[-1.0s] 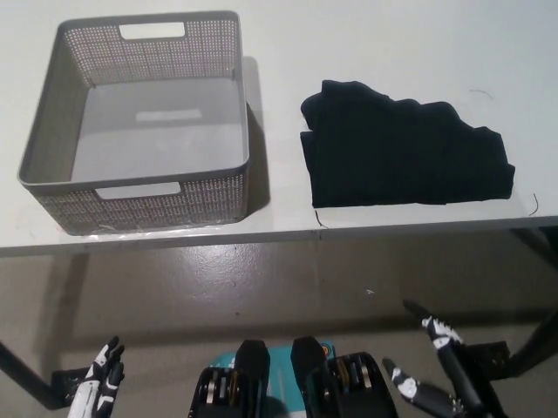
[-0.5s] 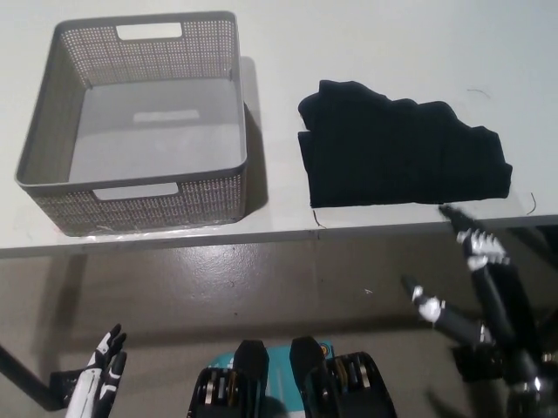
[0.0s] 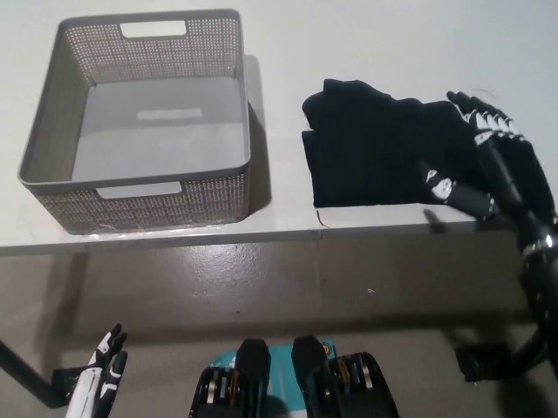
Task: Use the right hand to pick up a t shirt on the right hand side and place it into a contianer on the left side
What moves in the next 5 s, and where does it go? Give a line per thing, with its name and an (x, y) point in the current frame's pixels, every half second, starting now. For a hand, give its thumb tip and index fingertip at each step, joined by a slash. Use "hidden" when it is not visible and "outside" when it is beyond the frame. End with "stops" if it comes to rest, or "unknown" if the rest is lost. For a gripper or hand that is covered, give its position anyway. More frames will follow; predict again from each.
black t-shirt: (398, 152) (398, 152) (398, 145) (394, 112) (387, 58) (303, 17) (206, 29) (181, 69) (189, 98) (193, 104) (194, 104)
left robot hand: (125, 352)/(119, 325) (128, 342)/(122, 312) (129, 338)/(123, 309) (128, 339)/(122, 310) (126, 343)/(120, 314) (130, 343)/(125, 314) (143, 342)/(139, 311) (166, 344)/(163, 310) (175, 348)/(172, 314) (174, 354)/(170, 322) (170, 359)/(166, 328)
right robot hand: (421, 163)/(448, 94) (415, 199)/(439, 127) (419, 189)/(434, 142) (431, 125)/(439, 103) (422, 51)/(434, 29) (355, 9)/(369, 0) (255, 0)/(262, 0) (212, 37)/(210, 10) (191, 58)/(192, 7) (221, 77)/(230, 12) (280, 137)/(295, 62)

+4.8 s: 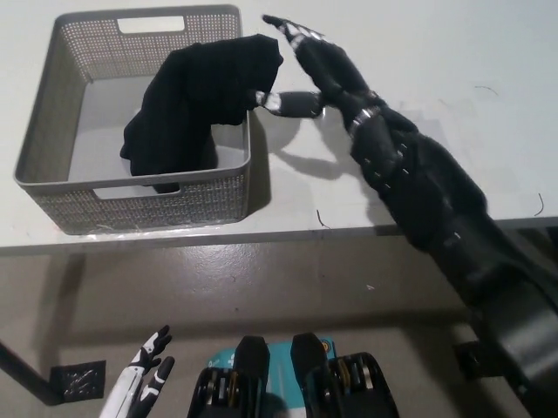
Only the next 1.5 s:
left robot hand: (172, 357)/(167, 326) (167, 361)/(164, 332) (160, 361)/(155, 336) (149, 360)/(145, 334)
right robot hand: (249, 95)/(263, 17) (326, 199)/(343, 129) (386, 332)/(412, 257) (417, 396)/(446, 325)

